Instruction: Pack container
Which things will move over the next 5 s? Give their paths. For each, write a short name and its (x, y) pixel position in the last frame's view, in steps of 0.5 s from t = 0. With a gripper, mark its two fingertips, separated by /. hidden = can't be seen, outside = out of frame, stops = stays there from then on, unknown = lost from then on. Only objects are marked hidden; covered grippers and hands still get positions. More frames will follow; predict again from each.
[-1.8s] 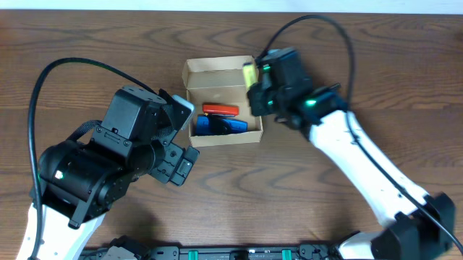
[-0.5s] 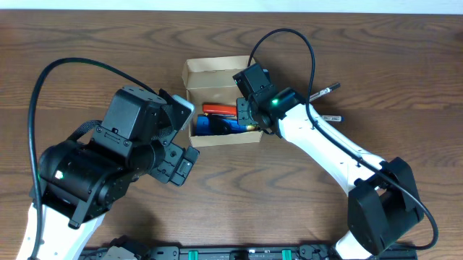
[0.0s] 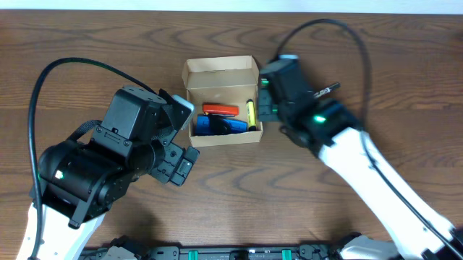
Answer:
black-capped white marker: (320, 94) hidden (320, 94) (320, 94) (320, 94) (317, 92) (318, 95) (319, 73) hidden hidden hidden
right gripper: (261, 110)/(284, 105) (296, 91)/(327, 103) (305, 84)/(331, 108) (307, 81)/(329, 106) (309, 77)/(328, 103) (316, 85)/(323, 96) (317, 90)/(322, 98) (316, 68)/(323, 74) (253, 87)/(257, 84) (227, 99)/(229, 90) (226, 105)/(227, 94)

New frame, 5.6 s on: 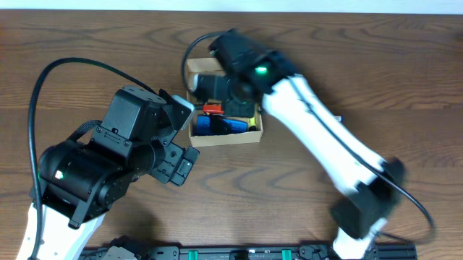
blue-capped white marker: (319, 117) (319, 117) (319, 117) (319, 117) (319, 117) (319, 120) (320, 123) (321, 119) (303, 88) (274, 56) hidden
right gripper: (224, 112)/(225, 99) (269, 89)/(291, 104) (314, 66)/(357, 108) (315, 91)/(329, 130) (322, 97)/(329, 133) (321, 104)/(326, 133) (322, 113)/(326, 131) (326, 113)/(328, 121) (304, 83)/(309, 88) (259, 68)/(266, 67) (233, 104)/(235, 97)

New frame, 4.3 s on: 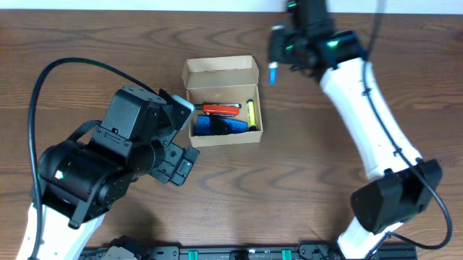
blue-capped white marker: (274, 56) hidden hidden (221, 116) stops
left gripper: (158, 121)/(191, 159) (158, 121)/(191, 159) (158, 121)/(191, 159) (158, 121)/(191, 159) (158, 121)/(191, 159) (158, 121)/(191, 159) (166, 116)/(194, 148) (170, 97)/(184, 115) (169, 80)/(170, 84) (178, 89)/(178, 92) (186, 82)/(186, 86)
right gripper: (271, 53)/(279, 54) (242, 91)/(246, 86) (230, 108)/(232, 101) (225, 116)/(226, 109) (238, 111)/(243, 100) (275, 99)/(280, 91) (289, 102)/(291, 98) (282, 100)/(282, 96) (272, 91)/(272, 87) (260, 91)/(261, 87) (257, 89)/(258, 85)

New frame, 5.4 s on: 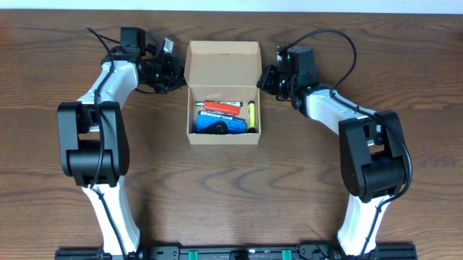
cardboard box with hinged lid: (224, 93) (225, 88) (224, 92) (223, 102) (223, 114) stops
left gripper: (187, 80)/(187, 84) (188, 74)/(188, 77) (184, 61)/(184, 65) (183, 63)/(183, 66) (184, 84)/(184, 87) (185, 109)/(185, 112) (188, 124)/(188, 127) (186, 128)/(186, 131) (178, 135)/(183, 141) (154, 161)/(186, 177) (147, 168)/(187, 187)
right gripper: (258, 87)/(258, 83) (265, 72)/(265, 69) (264, 71)/(265, 68) (259, 72)/(259, 68) (250, 86)/(250, 83) (249, 113)/(249, 110) (252, 126)/(252, 123) (258, 130)/(259, 127) (269, 138)/(276, 131) (287, 173)/(319, 154) (292, 181)/(329, 160)

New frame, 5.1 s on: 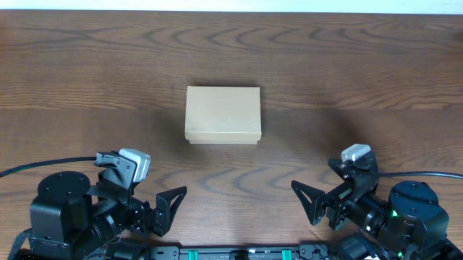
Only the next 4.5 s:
left gripper: (147, 168)/(187, 187) (128, 166)/(172, 179) (124, 161)/(167, 169) (135, 156)/(173, 162) (140, 153)/(176, 160) stops
right gripper: (292, 181)/(329, 160) (292, 181)/(329, 160) (292, 181)/(329, 160) (292, 181)/(329, 160) (292, 181)/(329, 160) (292, 186)/(330, 164) (277, 198)/(309, 172) (273, 202)/(303, 175) (273, 204)/(302, 177) (273, 206)/(301, 179)

